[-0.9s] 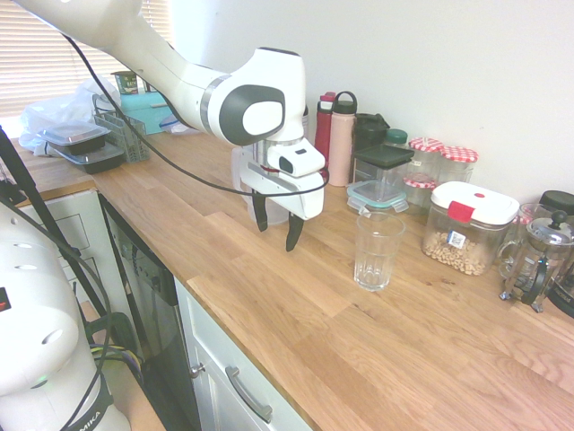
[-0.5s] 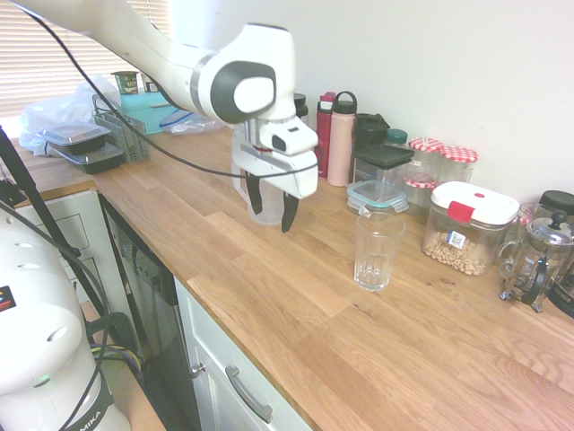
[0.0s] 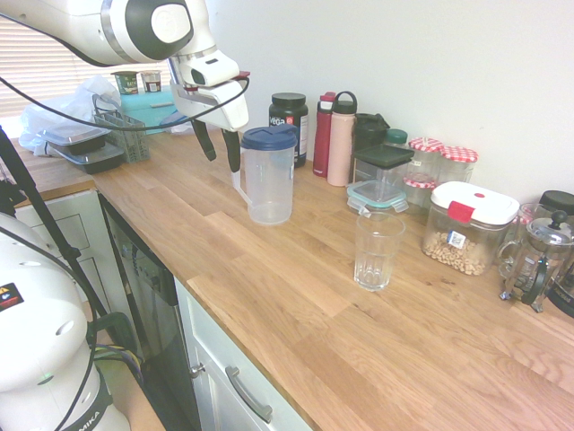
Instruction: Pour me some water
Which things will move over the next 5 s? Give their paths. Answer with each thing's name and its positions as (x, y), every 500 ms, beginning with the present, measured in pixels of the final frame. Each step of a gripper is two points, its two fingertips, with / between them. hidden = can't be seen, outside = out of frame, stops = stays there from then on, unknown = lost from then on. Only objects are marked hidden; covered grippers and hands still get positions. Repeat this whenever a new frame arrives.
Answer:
clear pitcher with blue lid: (268, 174) (268, 174) (268, 174) (270, 174) (270, 165) (288, 194) (312, 236) (348, 249) (392, 242) (428, 239) (437, 241)
gripper: (237, 166)/(215, 156) (255, 170)/(234, 161) (256, 169)/(238, 162) (252, 167)/(244, 164) (253, 162)/(252, 162) (239, 161)/(237, 160) (256, 206)/(253, 205) (375, 254)/(369, 253) (428, 203)/(423, 203) (451, 175)/(446, 176) (447, 164)/(442, 165)

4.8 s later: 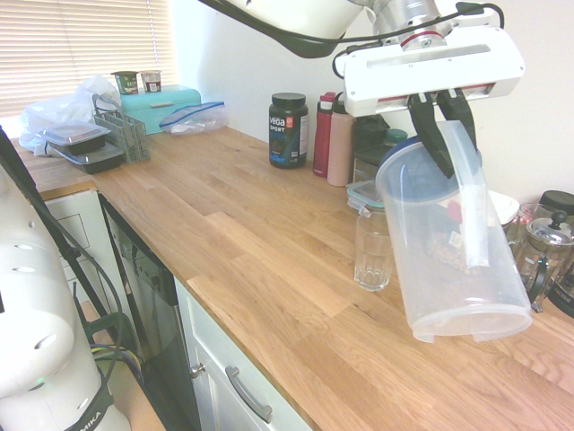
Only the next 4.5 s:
clear pitcher with blue lid: (450, 238) (417, 246) (391, 244) (354, 208) (273, 158) (246, 145) (246, 159) (255, 168) stops
gripper: (462, 161)/(457, 162) (417, 182)/(412, 183) (402, 192)/(397, 193) (381, 156)/(376, 157) (262, 133)/(258, 133) (238, 132)/(236, 131) (235, 152)/(233, 152) (243, 162)/(241, 161) (245, 159)/(240, 159) (226, 145)/(213, 143)

